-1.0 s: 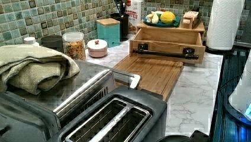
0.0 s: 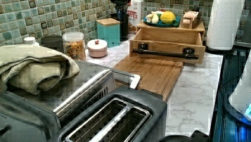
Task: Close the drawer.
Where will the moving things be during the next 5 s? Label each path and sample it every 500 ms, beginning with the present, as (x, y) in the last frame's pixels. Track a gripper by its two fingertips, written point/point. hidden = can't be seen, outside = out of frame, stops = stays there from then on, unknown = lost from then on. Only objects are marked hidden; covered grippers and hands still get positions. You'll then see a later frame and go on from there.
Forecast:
wooden drawer with black handle: (167, 45) (167, 45) (167, 45) (167, 45) (167, 45) (167, 45) (168, 44) (169, 42) (171, 39) stops
black robot gripper: (123, 22)/(125, 21) (132, 34)/(134, 34) (140, 49)/(142, 49) (147, 56)/(149, 56) (154, 58)/(156, 58) (158, 59)/(161, 58) (160, 57)/(163, 57) (162, 52)/(164, 52) (164, 44)/(166, 44) stops

